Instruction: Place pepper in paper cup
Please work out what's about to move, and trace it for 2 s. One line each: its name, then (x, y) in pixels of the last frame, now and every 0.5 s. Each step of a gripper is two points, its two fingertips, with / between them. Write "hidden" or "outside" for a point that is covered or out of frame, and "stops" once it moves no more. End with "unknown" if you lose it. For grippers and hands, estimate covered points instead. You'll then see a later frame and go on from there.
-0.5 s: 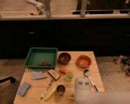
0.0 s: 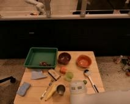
robot's right gripper: (79, 85)/(78, 84) (79, 86)/(77, 84) (83, 90)/(74, 81) stops

